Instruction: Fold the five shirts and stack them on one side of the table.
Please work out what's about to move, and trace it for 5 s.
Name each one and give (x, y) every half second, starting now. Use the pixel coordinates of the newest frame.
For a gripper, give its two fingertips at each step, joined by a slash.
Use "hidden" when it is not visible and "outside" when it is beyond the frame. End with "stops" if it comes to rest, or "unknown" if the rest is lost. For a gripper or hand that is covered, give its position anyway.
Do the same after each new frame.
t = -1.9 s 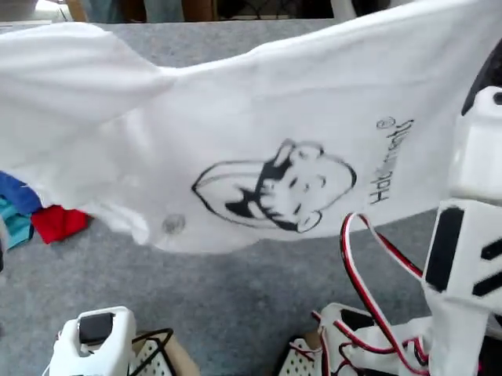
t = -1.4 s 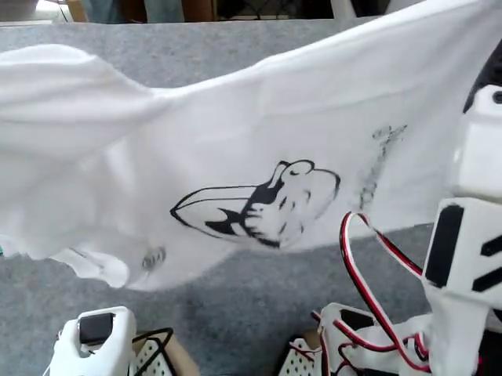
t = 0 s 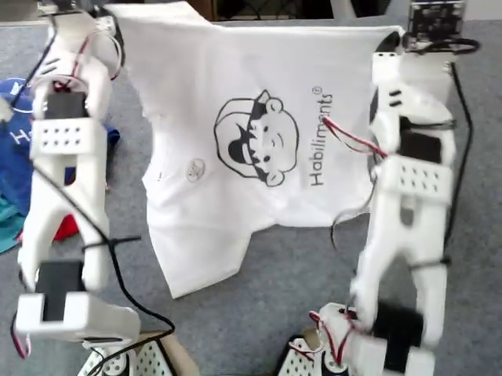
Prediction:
white T-shirt with cartoon print: (243, 133) (234, 155) (236, 166) (236, 173) (237, 182) (241, 189) (241, 190) (242, 198) (242, 203) stops
left gripper: (107, 10)/(101, 9) (112, 32)/(106, 31) (128, 87)/(123, 86) (129, 113)/(124, 112) (125, 127)/(119, 127) (124, 132)/(118, 132) (129, 140)/(123, 140) (129, 145)/(123, 145) (129, 149)/(124, 149) stops
right gripper: (397, 32)/(403, 33) (383, 41)/(403, 43) (356, 93)/(376, 89) (342, 159)/(357, 155) (337, 222)/(347, 219) (348, 195)/(363, 192) (340, 181)/(355, 178) (343, 203)/(356, 201) (345, 172)/(363, 168) (335, 143)/(355, 137) (324, 139)/(342, 132)

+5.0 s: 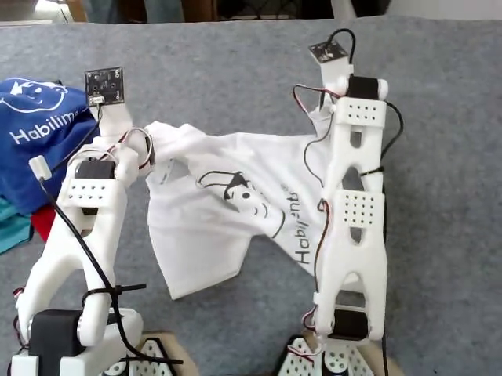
white T-shirt with cartoon print: (242, 203) (242, 203) (242, 203) (242, 203) (242, 203) (239, 198) (225, 171) (212, 144) (210, 164) (218, 198) (210, 166)
left gripper: (131, 153)/(125, 153) (131, 153)/(125, 153) (134, 153)/(129, 153) (136, 152)/(131, 153) (136, 152)/(131, 153) (127, 144)/(122, 144) (78, 102)/(75, 101) (29, 61)/(28, 57) (0, 36)/(0, 31) outside (1, 83)/(0, 80)
right gripper: (324, 139)/(342, 132) (322, 140)/(340, 134) (325, 139)/(343, 136) (326, 140)/(338, 138) (327, 140)/(333, 139) (335, 131)/(341, 130) (374, 88)/(382, 87) (413, 45)/(423, 44) (449, 36)/(460, 35) (466, 38)/(477, 37) (455, 17)/(466, 17)

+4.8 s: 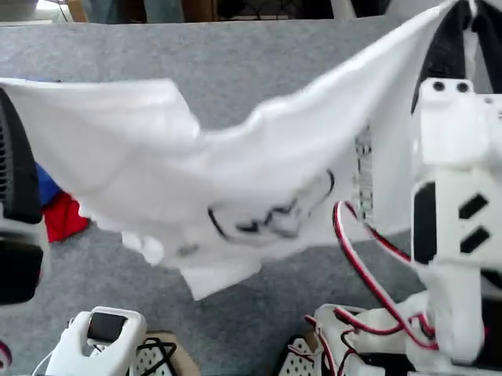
white T-shirt with cartoon print: (216, 168) (203, 163) (202, 182) (202, 178) (200, 172) (207, 167) (227, 162) (236, 161) (239, 165) (244, 147) (250, 136)
left gripper: (2, 89)/(0, 86) (0, 74)/(0, 71) outside outside (2, 9)/(0, 6) (60, 11)/(53, 11) (176, 0)/(169, 0) (199, 0)/(193, 0) (204, 13)/(199, 12) (205, 0)/(200, 0) (207, 0)/(202, 0)
right gripper: (465, 0)/(477, 0) (440, 43)/(450, 43) (445, 61)/(454, 61) (458, 80)/(468, 80) (439, 107)/(448, 108) (412, 113)/(421, 113) (387, 106)/(394, 107) (382, 99)/(389, 101) (373, 118)/(379, 119) (386, 70)/(392, 71) (388, 53)/(394, 54)

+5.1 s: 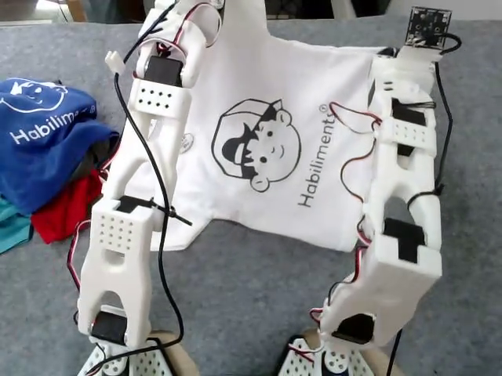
white T-shirt with cartoon print: (251, 133) (254, 124) (254, 125) (253, 128) (246, 143) (243, 152) (242, 161) (243, 163) (243, 165) stops
left gripper: (208, 0)/(202, 0) (211, 0)/(206, 0) (213, 0)/(207, 0) (202, 9)/(197, 8) (178, 49)/(172, 48) (159, 94)/(154, 92) (147, 156)/(142, 154) (144, 191)/(139, 189) (144, 207)/(138, 205) (143, 206)/(138, 205) (143, 214)/(137, 213)
right gripper: (388, 49)/(395, 51) (390, 42)/(396, 43) (374, 60)/(380, 61) (380, 63)/(386, 64) (366, 95)/(372, 96) (359, 126)/(366, 126) (357, 161)/(363, 161) (355, 181)/(362, 181) (358, 190)/(364, 190) (364, 189)/(371, 189) (367, 198)/(373, 198)

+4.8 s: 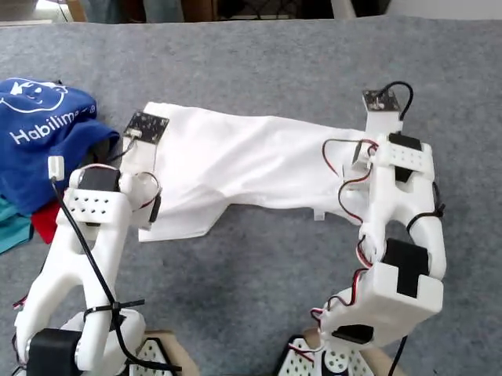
left gripper: (142, 212)/(136, 211) (144, 217)/(138, 215) (151, 228)/(134, 223) (149, 211)/(126, 206) (138, 160)/(118, 158) (144, 139)/(125, 138) (150, 118)/(131, 119) (151, 108)/(135, 108) (165, 119)/(150, 117) (164, 161)/(149, 159) (162, 183)/(147, 181)
right gripper: (363, 193)/(369, 193) (372, 205)/(378, 205) (360, 209)/(375, 209) (355, 200)/(375, 199) (359, 175)/(381, 174) (364, 162)/(385, 161) (370, 149)/(390, 149) (367, 150)/(387, 150) (363, 172)/(383, 173) (359, 198)/(379, 198) (360, 199)/(380, 199)

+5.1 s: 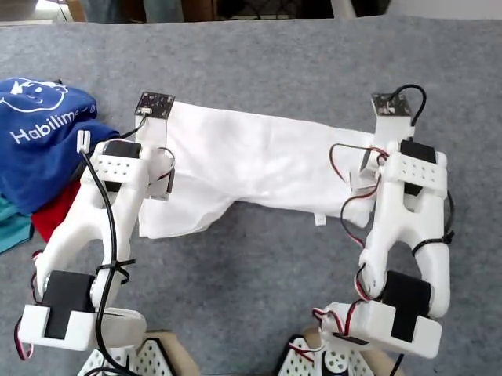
left gripper: (162, 186)/(147, 184) (162, 187)/(147, 185) (162, 187)/(147, 185) (162, 189)/(147, 186) (148, 188)/(133, 186) stops
right gripper: (360, 197)/(380, 197) (355, 213)/(373, 213) (360, 211)/(376, 209) (362, 192)/(381, 191) (356, 217)/(371, 215) (362, 207)/(380, 203) (359, 213)/(377, 209) (357, 217)/(376, 215) (355, 221)/(372, 221) (355, 220)/(371, 221) (358, 217)/(373, 218)

